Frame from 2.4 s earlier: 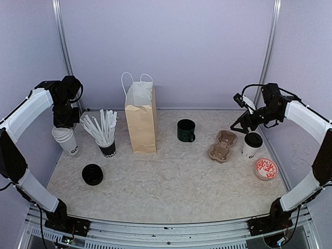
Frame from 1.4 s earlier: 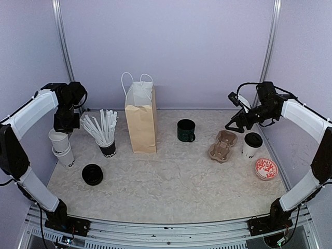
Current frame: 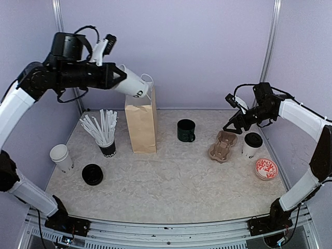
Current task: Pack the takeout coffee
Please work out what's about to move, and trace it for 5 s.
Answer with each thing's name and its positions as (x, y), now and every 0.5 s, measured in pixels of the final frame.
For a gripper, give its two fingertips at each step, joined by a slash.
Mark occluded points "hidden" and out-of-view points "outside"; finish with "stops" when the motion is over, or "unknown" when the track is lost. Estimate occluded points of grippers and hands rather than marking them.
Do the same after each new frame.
white paper cup: (131, 83) (172, 166) (173, 173) stops
black cup lid: (92, 173) (92, 173) (92, 173) (92, 173) (92, 173) (93, 173) (93, 173) (94, 173) (130, 155) (169, 116) (168, 93)
robot's left gripper: (125, 76)/(126, 76) (179, 162)/(179, 163) (180, 172)/(180, 173) (168, 164)/(176, 174) (113, 159)/(123, 162) (100, 173)/(108, 175) (101, 173)/(104, 173) (103, 172)/(105, 172) (130, 159)/(132, 159) (177, 118)/(178, 119) (170, 91)/(170, 91)
robot's right gripper: (224, 129)/(230, 122) (223, 131)/(230, 123) (223, 131)/(230, 123) (223, 131)/(229, 123) (222, 130)/(228, 122) (222, 130)/(228, 123) (222, 130)/(228, 123) (221, 131)/(227, 123) (221, 131)/(226, 123) (218, 108)/(217, 101) (189, 98)/(183, 92)

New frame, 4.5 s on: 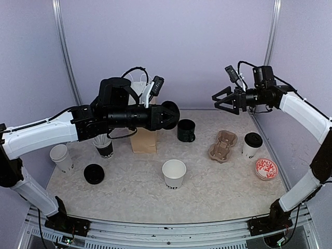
black cup lid: (169, 115) (168, 93) (172, 96) (172, 96) (172, 99) (178, 122) (176, 156) (176, 163) stops
robot's left gripper: (176, 116)/(177, 116) (170, 91)/(170, 91) (174, 95)/(174, 95) (174, 96)/(174, 96) (173, 100)/(175, 100) (140, 96)/(152, 99) (140, 103)/(153, 107) (139, 107)/(153, 111) (139, 109)/(152, 113) stops
robot's right gripper: (215, 105)/(213, 99) (187, 97)/(181, 91) (180, 95)/(174, 90) (177, 98)/(171, 94) (176, 100)/(171, 96) (182, 131)/(181, 119) (180, 163)/(176, 149) (180, 168)/(176, 154) (179, 168)/(174, 154) (180, 168)/(176, 153) (179, 171)/(175, 156)

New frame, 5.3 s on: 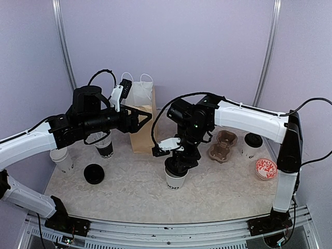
black cup of wrapped straws: (102, 137) (102, 137) (102, 137) (102, 137) (102, 137) (102, 137) (104, 140) (107, 152) (108, 159) stops
robot's left gripper: (137, 111)/(151, 116) (137, 111)/(150, 116) (137, 111)/(150, 116) (137, 112)/(150, 116) (133, 125)/(146, 127) (136, 171)/(145, 172) (152, 180)/(159, 181) (157, 180)/(164, 181) (156, 179)/(163, 180) (154, 178)/(161, 179) (153, 163)/(161, 164)
robot's right gripper: (179, 172)/(175, 157) (180, 172)/(176, 156) (181, 171)/(177, 155) (181, 173)/(176, 157) (181, 174)/(176, 158) (179, 169)/(174, 153) (179, 173)/(173, 158) (179, 176)/(172, 160) (178, 179)/(171, 163) (176, 180)/(167, 159) (186, 160)/(181, 141)

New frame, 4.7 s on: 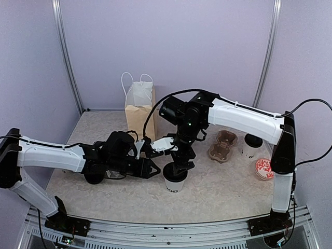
robot's left gripper: (152, 170)/(160, 171) (153, 165)/(161, 166) (153, 166)/(163, 166) (160, 166)/(170, 165) (160, 168)/(169, 168) (162, 169)/(168, 169) (162, 168)/(168, 168) (162, 166)/(171, 167) (155, 168)/(162, 168) (157, 171)/(162, 170) (158, 168)/(162, 167)
robot's right gripper: (176, 174)/(168, 154) (192, 163)/(188, 144) (191, 162)/(191, 148) (187, 164)/(189, 154) (185, 168)/(187, 162) (185, 171)/(186, 165) (185, 172)/(187, 167) (184, 172)/(186, 167) (184, 172)/(186, 166) (184, 172)/(185, 167) (184, 172)/(185, 169)

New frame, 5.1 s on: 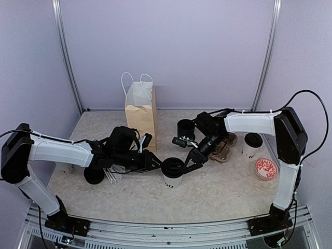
white paper cup: (173, 173) (176, 167) (185, 154) (187, 148) stops
black cup lid: (173, 168) (176, 161) (186, 148) (187, 142) stops
brown paper bag with white handles: (142, 118) (143, 117) (147, 111) stops
robot's left gripper: (158, 167)/(162, 166) (162, 162)/(167, 161) (172, 146)/(178, 145) (172, 146)/(180, 144) (167, 143)/(178, 145) (128, 94)/(138, 91) (135, 94)/(143, 92) (131, 82)/(143, 79) (126, 90)/(136, 87) (129, 85)/(131, 84) (129, 88)/(134, 86)
robot's right gripper: (183, 172)/(185, 169) (185, 168)/(188, 165) (196, 149)/(199, 148) (197, 139)/(201, 137) (204, 135)/(209, 130) (206, 138)/(212, 132) (208, 139)/(214, 132) stops

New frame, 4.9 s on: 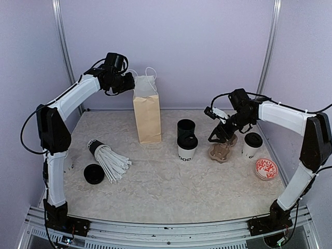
brown paper bag with white handles: (147, 110) (149, 111) (150, 111) (153, 108) (155, 104) (158, 115) (161, 149) (162, 172) (163, 175) stops
brown cardboard cup carrier: (223, 146) (223, 146) (223, 146) (223, 146) (223, 146) (223, 147) (224, 149) (225, 150) stops
robot's left gripper: (128, 87)/(134, 85) (129, 82)/(135, 80) (132, 92)/(138, 90) (136, 87)/(136, 87) (134, 61)/(134, 61) (144, 93)/(144, 93) (154, 133)/(154, 133) (158, 144)/(158, 144) stops
robot's right gripper: (210, 140)/(216, 132) (210, 140)/(216, 132) (210, 141)/(216, 134) (211, 141)/(217, 133) (220, 146)/(226, 137) (224, 147)/(228, 140) (219, 157)/(220, 154) (226, 169)/(226, 168) (230, 161)/(230, 159) (225, 143)/(229, 139) (225, 151)/(230, 147)

